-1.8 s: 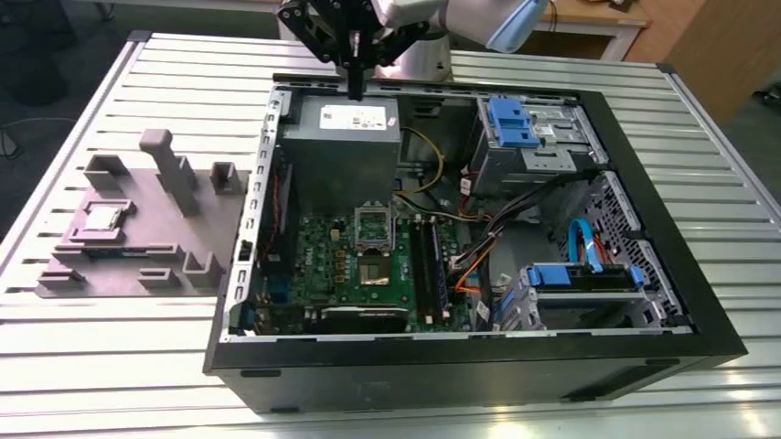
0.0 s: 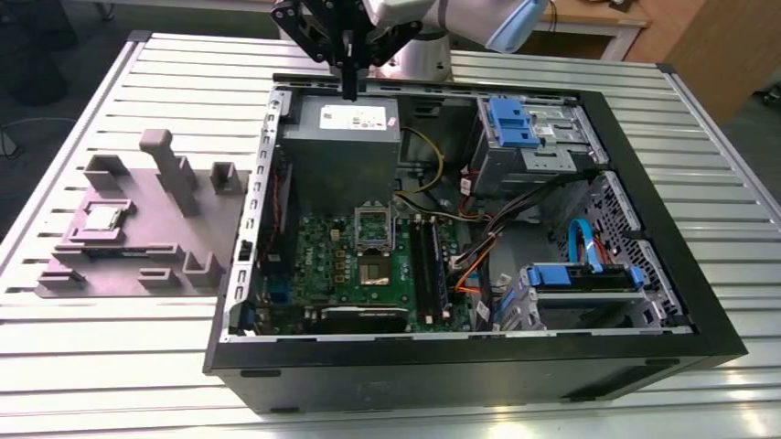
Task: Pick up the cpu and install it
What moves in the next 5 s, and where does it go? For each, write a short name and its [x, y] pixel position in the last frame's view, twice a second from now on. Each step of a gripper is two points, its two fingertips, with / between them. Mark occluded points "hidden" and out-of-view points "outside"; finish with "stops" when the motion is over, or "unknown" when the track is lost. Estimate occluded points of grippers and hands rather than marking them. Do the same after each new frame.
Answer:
gripper: [353, 100]/[353, 100] [351, 100]/[350, 100] [345, 100]/[345, 100] [344, 100]/[344, 100] [343, 100]/[342, 100] [332, 101]/[331, 101] [327, 101]/[326, 101] [324, 102]/[324, 102] stops

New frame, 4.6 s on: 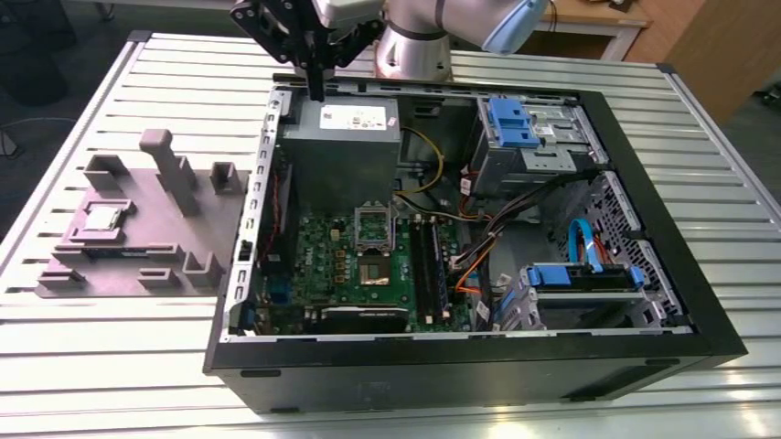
gripper: [321, 102]/[321, 102] [320, 102]/[320, 102] [318, 102]/[318, 102] [317, 102]/[317, 102] [316, 102]/[316, 102] [308, 103]/[308, 103] stops

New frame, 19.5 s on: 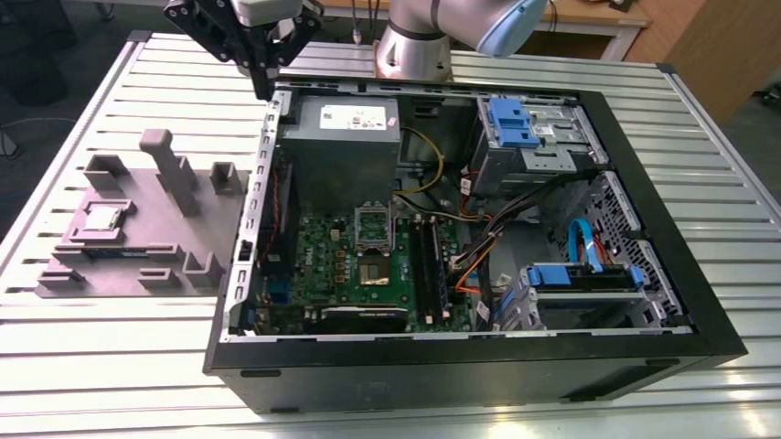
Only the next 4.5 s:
gripper: [270, 102]/[269, 102] [268, 102]/[268, 102] [266, 102]/[266, 102] [264, 102]/[264, 102] [262, 102]/[262, 102] [261, 102]/[261, 102] [259, 102]/[259, 102] stops

